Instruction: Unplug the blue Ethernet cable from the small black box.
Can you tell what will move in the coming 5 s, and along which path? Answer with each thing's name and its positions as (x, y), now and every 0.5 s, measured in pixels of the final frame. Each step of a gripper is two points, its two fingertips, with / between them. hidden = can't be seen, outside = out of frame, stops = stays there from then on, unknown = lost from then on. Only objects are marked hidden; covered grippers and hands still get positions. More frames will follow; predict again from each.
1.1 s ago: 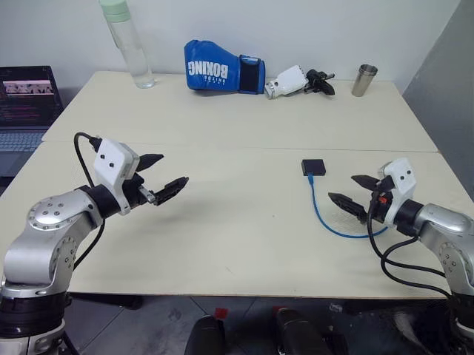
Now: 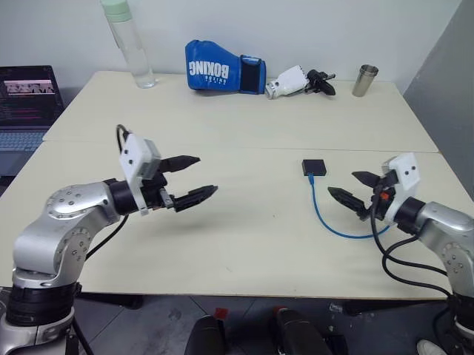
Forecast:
small black box: (313, 167) (313, 167) (309, 167) (298, 165) (256, 172) (224, 182) (222, 179) (225, 177) (228, 180) (235, 189) (233, 189)
blue Ethernet cable: (355, 209) (355, 209) (353, 209) (350, 208) (335, 201) (322, 195) (321, 194) (322, 195) (322, 198) stops
left gripper: (200, 159)/(218, 187) (225, 168)/(239, 200) (235, 173)/(248, 205) (233, 173)/(247, 203) (225, 172)/(236, 192) (221, 174)/(228, 185) (226, 180)/(228, 185) (229, 181)/(231, 187) (231, 185)/(233, 190) (236, 195)/(236, 201) (235, 195)/(235, 201)
right gripper: (352, 173)/(327, 188) (332, 179)/(308, 187) (318, 179)/(300, 184) (305, 179)/(301, 181) (275, 179)/(273, 184) (250, 182)/(250, 188) (248, 179)/(249, 186) (255, 175)/(255, 191) (260, 175)/(258, 200) (250, 183)/(248, 204) (246, 187)/(245, 205)

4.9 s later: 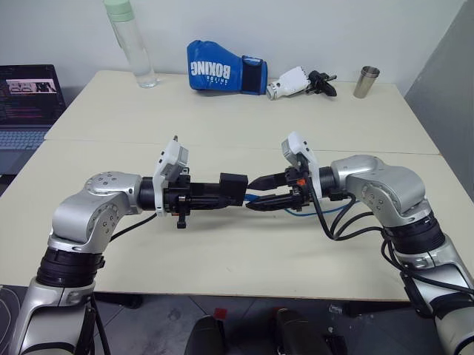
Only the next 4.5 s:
small black box: (233, 189) (233, 189) (229, 185) (221, 178) (213, 171) (197, 156) (184, 159) (183, 170) stops
blue Ethernet cable: (324, 199) (324, 198) (327, 196) (332, 193) (336, 191) stops
left gripper: (235, 195)/(235, 201) (235, 195)/(235, 201) (230, 191)/(231, 197) (222, 183)/(224, 189) (214, 176)/(218, 181) (198, 160)/(204, 165) (184, 162)/(193, 166) (180, 171)/(195, 175) (168, 172)/(193, 180) (160, 172)/(183, 186)
right gripper: (247, 186)/(245, 205) (245, 188)/(243, 204) (256, 181)/(252, 192) (272, 166)/(265, 176) (289, 152)/(278, 159) (267, 154)/(252, 172) (243, 159)/(228, 186) (242, 163)/(227, 190) (246, 162)/(232, 190) (252, 160)/(238, 188)

